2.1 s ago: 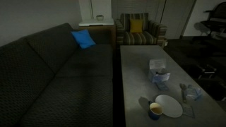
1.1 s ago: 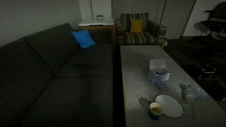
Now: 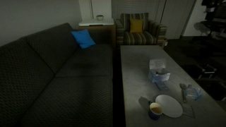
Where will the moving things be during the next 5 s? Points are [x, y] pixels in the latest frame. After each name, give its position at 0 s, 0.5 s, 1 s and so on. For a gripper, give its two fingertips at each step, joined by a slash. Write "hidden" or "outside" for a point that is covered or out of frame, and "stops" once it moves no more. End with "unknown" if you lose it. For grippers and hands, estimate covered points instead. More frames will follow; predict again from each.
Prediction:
gripper: outside/[208, 19] [206, 30]/[184, 34] [201, 32]/[180, 35] [175, 41]/[156, 40] [162, 51]/[146, 50] [160, 52]/[144, 51] [159, 70]/[144, 70] [156, 81]/[142, 81] [155, 90]/[141, 90] [154, 91]/[141, 91] [154, 97]/[141, 99]

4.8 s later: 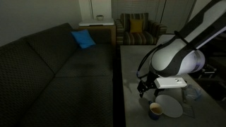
gripper: [155, 95]/[142, 96] [153, 99]/[140, 100] [153, 100]/[140, 101] [156, 101]/[142, 103] [156, 102]/[143, 103] [155, 101]/[143, 102] [153, 102]/[144, 103] [150, 103]/[146, 103] [149, 103]/[148, 103] [149, 103]/[148, 103] [148, 99]/[146, 99]

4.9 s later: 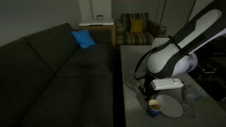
blue mug: [154, 108] [153, 101] [163, 96] [168, 95] [168, 99] [168, 102] stops
gripper: [148, 100]/[146, 100] [147, 94]/[145, 94] [157, 88]/[156, 88] [164, 88]/[162, 88] [164, 91]/[162, 91] [163, 94]/[161, 95] [163, 94]/[161, 94] [163, 94]/[162, 94] [164, 94]/[162, 94] [164, 94]/[162, 94] [168, 94]/[160, 94]

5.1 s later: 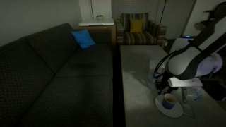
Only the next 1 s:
gripper: [168, 94]/[159, 94] [170, 90]/[157, 90] [169, 85]/[155, 85]

